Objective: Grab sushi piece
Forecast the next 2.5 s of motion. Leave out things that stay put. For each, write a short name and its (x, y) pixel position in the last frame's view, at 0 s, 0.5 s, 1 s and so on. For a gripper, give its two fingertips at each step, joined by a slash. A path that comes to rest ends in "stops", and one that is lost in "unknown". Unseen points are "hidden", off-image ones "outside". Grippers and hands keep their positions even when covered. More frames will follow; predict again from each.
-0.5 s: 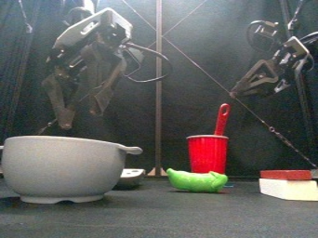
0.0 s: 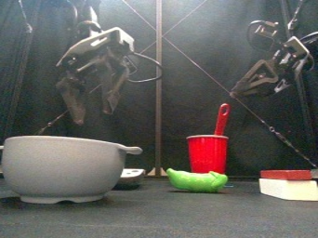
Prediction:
left gripper: (79, 124)/(108, 114) (89, 141)/(120, 138) (104, 146)/(137, 144) (94, 152)/(127, 151) (93, 156)/(127, 155) (101, 158)/(121, 157)

